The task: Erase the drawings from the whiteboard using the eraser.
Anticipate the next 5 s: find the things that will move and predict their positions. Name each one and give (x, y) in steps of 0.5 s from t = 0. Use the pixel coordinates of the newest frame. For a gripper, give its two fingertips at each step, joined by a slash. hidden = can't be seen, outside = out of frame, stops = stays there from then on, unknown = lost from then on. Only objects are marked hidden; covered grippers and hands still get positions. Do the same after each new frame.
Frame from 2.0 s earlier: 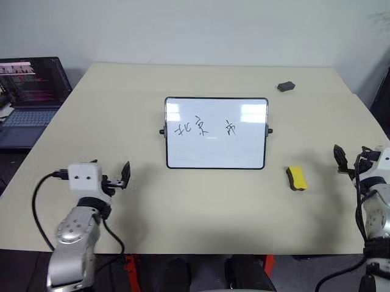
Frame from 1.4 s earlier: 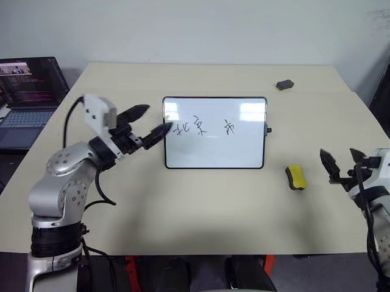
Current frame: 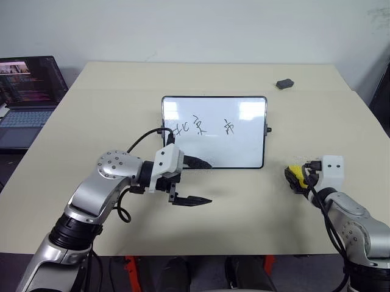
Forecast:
yellow and black eraser: (296, 178) (295, 175) (270, 164) (243, 129) (234, 127) (231, 134) (244, 121) (244, 134) (244, 147) (233, 147) (219, 129)
left gripper: (212, 167)/(212, 201) (202, 162)/(205, 194) (165, 139)/(182, 160) (160, 135)/(179, 156) (172, 133)/(189, 157) (172, 135)/(187, 158) (167, 141)/(183, 161) (160, 144)/(178, 163) (153, 148)/(172, 164) (138, 141)/(161, 154) (130, 136)/(156, 147)
right gripper: (285, 169)/(307, 167) (284, 168)/(299, 166) (256, 161)/(272, 157) (231, 127)/(246, 121) (222, 125)/(236, 119) (219, 132)/(232, 126) (233, 118)/(247, 113) (231, 130)/(246, 125) (230, 143)/(245, 138) (218, 145)/(232, 138) (204, 129)/(218, 120)

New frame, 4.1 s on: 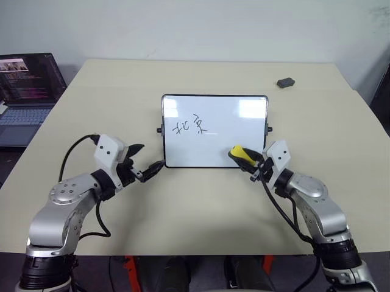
yellow and black eraser: (243, 156) (231, 144) (217, 126) (207, 114) (198, 109) (201, 130) (202, 132) (203, 130) (216, 135) (229, 142) (224, 140)
left gripper: (144, 145)/(165, 160) (136, 140)/(160, 153) (133, 135)/(158, 147) (143, 134)/(166, 148) (152, 134)/(172, 149) (152, 134)/(173, 150) (153, 136)/(174, 151) (155, 136)/(175, 152) (151, 135)/(173, 149) (143, 134)/(167, 145) (132, 133)/(158, 142)
right gripper: (229, 153)/(243, 148) (216, 143)/(230, 136) (202, 127)/(216, 118) (194, 114)/(207, 105) (186, 110)/(197, 100) (189, 132)/(200, 122) (190, 134)/(201, 124) (191, 132)/(202, 122) (203, 136)/(215, 127) (215, 141)/(229, 134) (209, 139)/(223, 131)

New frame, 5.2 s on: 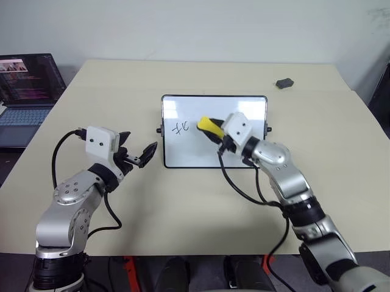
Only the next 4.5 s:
yellow and black eraser: (211, 128) (191, 124) (184, 137) (180, 122) (181, 121) (188, 125) (234, 138) (281, 164) (298, 168) (300, 167)
left gripper: (130, 132)/(157, 142) (129, 133)/(156, 143) (129, 132)/(156, 142) (131, 133)/(157, 142) (135, 133)/(161, 143) (139, 133)/(164, 144) (175, 142)/(193, 161) (221, 157)/(228, 186) (228, 159)/(234, 189) (223, 158)/(232, 187)
right gripper: (197, 127)/(210, 119) (180, 125)/(190, 115) (174, 139)/(184, 129) (171, 123)/(181, 114) (170, 122)/(182, 114) (174, 125)/(188, 117) (222, 136)/(237, 131) (271, 158)/(287, 155) (288, 160)/(305, 158) (289, 159)/(309, 156)

